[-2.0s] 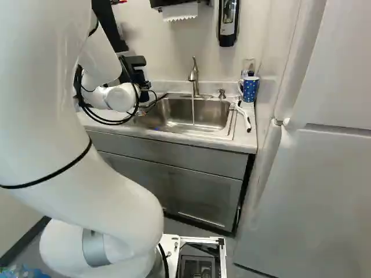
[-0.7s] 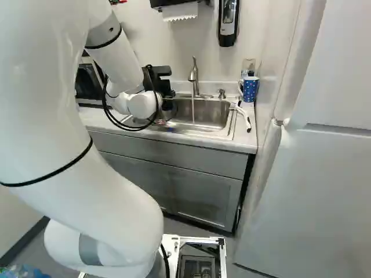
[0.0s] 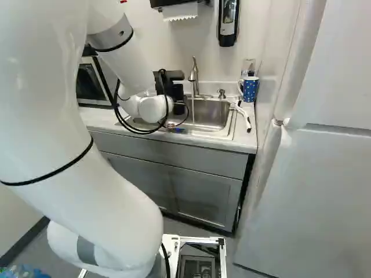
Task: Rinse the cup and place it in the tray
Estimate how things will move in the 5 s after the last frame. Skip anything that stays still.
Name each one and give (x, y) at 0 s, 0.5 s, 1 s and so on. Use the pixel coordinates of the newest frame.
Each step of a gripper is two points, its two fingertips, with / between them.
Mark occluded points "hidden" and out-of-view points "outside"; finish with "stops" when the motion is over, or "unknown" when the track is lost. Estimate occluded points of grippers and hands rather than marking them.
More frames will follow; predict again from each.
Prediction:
dark blue cup: (178, 101) (187, 102) (191, 102) stops
black robot gripper: (170, 95)/(185, 96) (179, 96)/(194, 96) (184, 96)/(198, 97) stops

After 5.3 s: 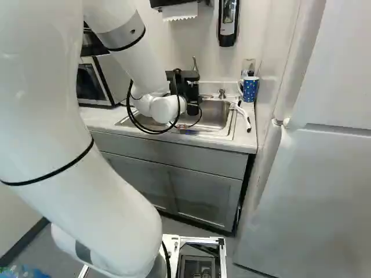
dark blue cup: (192, 103) (192, 103) (192, 103) (192, 103) (192, 103) (192, 103) (186, 102) (177, 100) (168, 96) (159, 92) (153, 90)
black robot gripper: (185, 97)/(200, 97) (185, 97)/(200, 97) (185, 97)/(200, 97) (185, 97)/(200, 97) (185, 97)/(200, 97) (185, 97)/(199, 97) (179, 96)/(193, 97) (170, 94)/(185, 95) (160, 90)/(176, 91) (152, 86)/(167, 86) (145, 84)/(161, 85)

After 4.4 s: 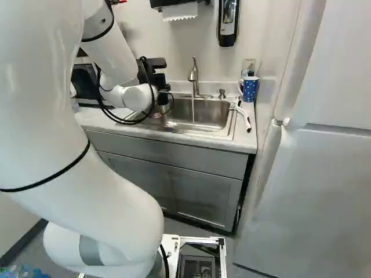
dark blue cup: (161, 92) (154, 90) (149, 89) stops
black robot gripper: (153, 86)/(169, 87) (146, 85)/(162, 85) (141, 83)/(157, 84) (142, 81)/(156, 86) (143, 80)/(155, 89) (144, 79)/(154, 90) (145, 78)/(152, 91) (147, 78)/(150, 92) (148, 78)/(148, 93) stops

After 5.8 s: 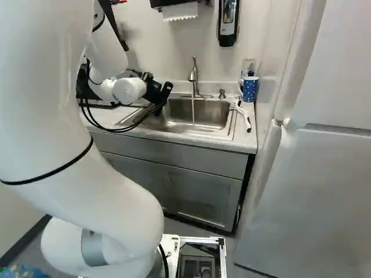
black robot gripper: (151, 79)/(144, 92) (150, 78)/(145, 92) (149, 78)/(147, 93) (147, 78)/(149, 93) (146, 78)/(151, 91) (144, 79)/(153, 91) (143, 79)/(155, 89) (142, 81)/(156, 87) (141, 81)/(156, 85) (141, 81)/(156, 83) (140, 81)/(156, 82)

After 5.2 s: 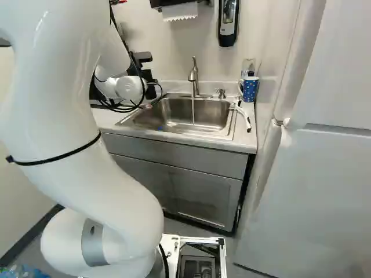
dark blue cup: (148, 86) (144, 85) (141, 86) (140, 89) stops
black robot gripper: (140, 81)/(155, 81) (136, 80)/(152, 81) (133, 82)/(149, 82) (132, 85)/(148, 85) (131, 86)/(150, 87) (128, 85)/(152, 85) (129, 81)/(153, 81) (129, 77)/(153, 77) (130, 73)/(154, 73) (135, 68)/(159, 68) (142, 61)/(166, 61)

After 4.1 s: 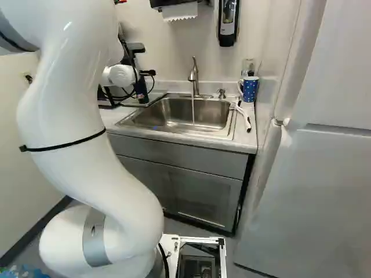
black robot gripper: (130, 72)/(155, 72) (136, 67)/(160, 67) (143, 59)/(168, 60) (151, 52)/(176, 52) (159, 50)/(183, 50) (166, 49)/(191, 49) (172, 50)/(195, 51) (172, 53)/(195, 53) (172, 55)/(196, 56) stops

